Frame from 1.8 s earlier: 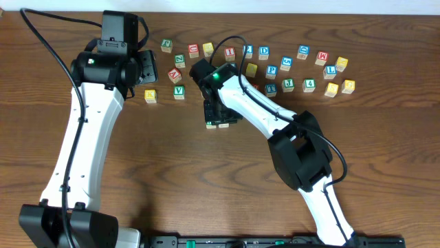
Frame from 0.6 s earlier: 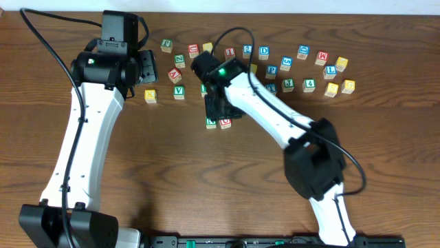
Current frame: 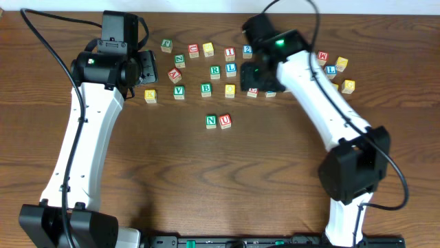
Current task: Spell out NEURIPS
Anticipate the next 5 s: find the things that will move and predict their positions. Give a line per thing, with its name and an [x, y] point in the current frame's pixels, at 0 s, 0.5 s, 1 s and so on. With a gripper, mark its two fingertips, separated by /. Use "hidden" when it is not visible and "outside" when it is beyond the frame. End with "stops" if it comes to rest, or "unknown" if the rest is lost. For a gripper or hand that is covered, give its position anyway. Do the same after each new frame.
robot's right gripper: [247, 85]/[270, 86] [263, 74]/[297, 79] stops

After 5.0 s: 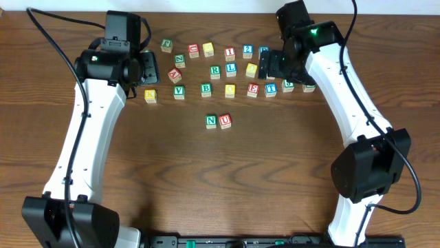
red E block: [252, 90] [252, 90] [252, 90] [252, 90] [252, 90] [252, 90] [252, 90] [253, 91] [254, 91] [248, 109] [232, 107]
robot's left gripper: [125, 73]/[149, 69] [126, 73]/[150, 69] [133, 71]/[157, 67] stops
robot's right gripper: [264, 74]/[297, 79] [264, 74]/[297, 79] [264, 74]/[297, 79] [257, 71]/[284, 75] [249, 82]/[270, 85] [245, 85]/[264, 89] [245, 92]/[260, 94] [248, 88]/[259, 90] [251, 89]/[257, 90] [245, 107]/[251, 107] [229, 105]/[235, 104]

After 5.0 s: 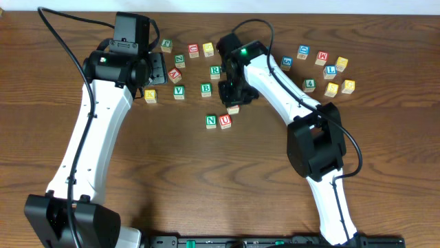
red U block: [225, 121] [225, 121] [225, 121] [226, 123] [230, 128] [232, 133] stops
red E block: [232, 107] [221, 105] [213, 105] [219, 111] [224, 119] [225, 123] [221, 123] [221, 123] [223, 123] hidden hidden
robot's right gripper: [229, 105]/[235, 104] [213, 102]/[219, 100] [210, 103]/[217, 102] [216, 112]/[223, 111] [220, 118]/[228, 117] [222, 123]/[229, 122] [213, 120]/[220, 119] [219, 122]/[227, 121] [216, 122]/[232, 120] [227, 126]/[242, 125] [229, 134]/[241, 132]

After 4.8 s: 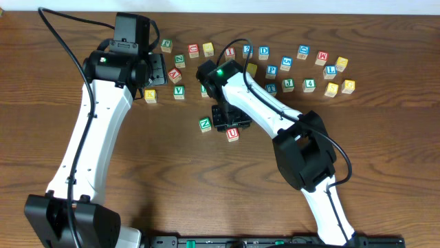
red U block: [232, 134] [234, 130] [236, 126] [238, 122] stops
robot's left gripper: [134, 73]/[158, 70] [134, 73]/[158, 70] [134, 73]/[158, 69] [134, 72]/[158, 69] [134, 72]/[158, 69] [134, 72]/[158, 68] [135, 75]/[158, 71] [165, 90]/[186, 94] [186, 113]/[203, 123] [196, 115]/[208, 129] [200, 119]/[211, 134]
robot's right gripper: [228, 131]/[242, 129] [230, 135]/[239, 133] [235, 126]/[242, 126] [234, 120]/[242, 120] [233, 123]/[249, 122] [229, 109]/[248, 107] [239, 101]/[259, 100] [263, 91]/[284, 92] [266, 88]/[290, 89] [266, 87]/[291, 88] [268, 87]/[294, 88]

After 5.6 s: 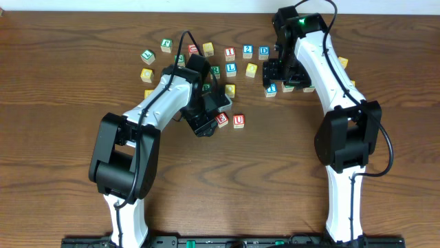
robot's left gripper: [202, 120]/[211, 134] [205, 123]/[209, 129] [204, 123]/[211, 125] [203, 124]/[212, 124] [198, 125]/[213, 124] [195, 108]/[222, 106] [158, 79]/[189, 75] [137, 80]/[152, 76] stops
robot's right gripper: [268, 87]/[294, 88] [268, 87]/[295, 88] [268, 87]/[295, 88] [268, 87]/[294, 88] [268, 87]/[295, 88] [268, 87]/[295, 88] [255, 86]/[268, 86] [227, 97]/[227, 97] [218, 106]/[218, 106] [223, 113]/[223, 113] [226, 115]/[226, 115]

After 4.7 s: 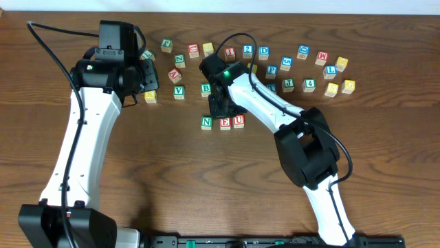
robot's left gripper: [140, 80]/[149, 77] [140, 80]/[149, 77] [140, 80]/[150, 78] [140, 80]/[150, 78] [140, 80]/[150, 78] [140, 80]/[150, 78] [137, 81]/[152, 77] [135, 81]/[154, 76] [135, 81]/[155, 76] [135, 80]/[155, 76] [128, 82]/[162, 74]
robot's right gripper: [226, 115]/[226, 115] [226, 115]/[226, 115] [236, 106]/[236, 106] [239, 115]/[239, 115] [238, 114]/[238, 114] [248, 97]/[253, 97] [264, 74]/[295, 78] [270, 71]/[303, 75] stops

